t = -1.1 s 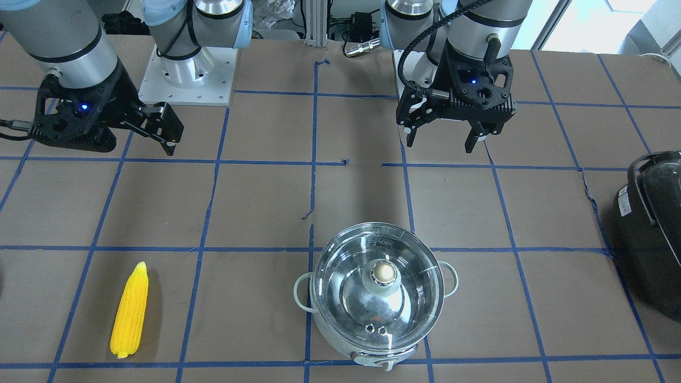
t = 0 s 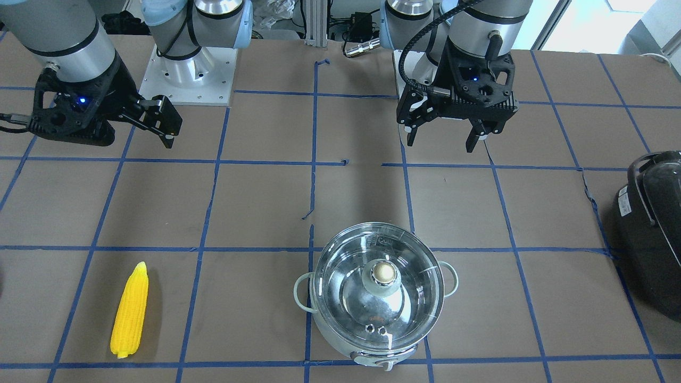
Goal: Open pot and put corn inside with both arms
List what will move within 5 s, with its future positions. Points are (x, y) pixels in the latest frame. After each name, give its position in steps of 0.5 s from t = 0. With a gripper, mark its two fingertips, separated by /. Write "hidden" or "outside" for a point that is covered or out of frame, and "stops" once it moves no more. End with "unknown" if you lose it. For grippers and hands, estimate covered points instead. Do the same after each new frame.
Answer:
yellow corn cob: (130, 311) (130, 311) (130, 311) (130, 311) (130, 311) (130, 311) (130, 311) (130, 311) (138, 310) (174, 307) (210, 303)
glass pot lid with knob: (379, 285) (379, 285) (379, 285) (379, 285) (379, 285) (379, 285) (379, 285) (379, 284) (388, 275) (423, 239) (458, 202)
robot's left gripper: (465, 150)/(411, 144) (465, 150)/(411, 144) (465, 150)/(411, 144) (466, 160)/(413, 157) (454, 220)/(403, 224) (419, 264)/(369, 268) (407, 276)/(360, 279) (394, 278)/(367, 280) (397, 273)/(370, 275) (434, 256)/(406, 257) (478, 192)/(448, 191)
robot's right gripper: (169, 143)/(114, 136) (168, 144)/(114, 137) (168, 145)/(114, 138) (167, 148)/(113, 141) (146, 159)/(91, 154) (123, 225)/(72, 219) (136, 282)/(90, 278) (153, 307)/(112, 304) (153, 313)/(124, 311) (131, 323)/(110, 322) (224, 306)/(203, 302)

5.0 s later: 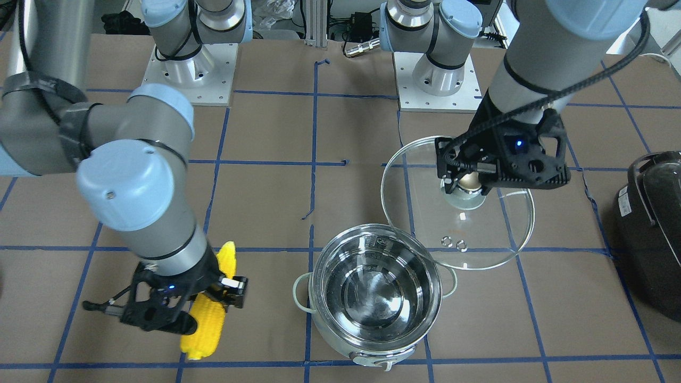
yellow corn cob: (210, 303) (305, 283) (362, 276) (376, 285) (373, 296) stops
glass pot lid with knob: (458, 202) (480, 180) (514, 179) (547, 200) (544, 241) (526, 263) (522, 265) (519, 267) stops
robot's left gripper: (478, 192)/(448, 191) (497, 156)/(468, 154) (536, 163)/(508, 162) (575, 190)/(549, 188) (562, 235)/(539, 233) (543, 259)/(522, 257) (536, 262)/(515, 261) (553, 259)/(513, 256) (565, 222)/(520, 217) (547, 165)/(495, 164) (482, 138)/(428, 137)
robot's right gripper: (224, 306)/(203, 302) (328, 282)/(325, 281) (368, 279)/(365, 279) (379, 284)/(373, 284) (399, 277)/(360, 279) (389, 266)/(340, 272) (297, 234)/(242, 233) (201, 183)/(146, 179) (195, 150)/(142, 147) (190, 133)/(138, 130) (188, 131)/(136, 128)

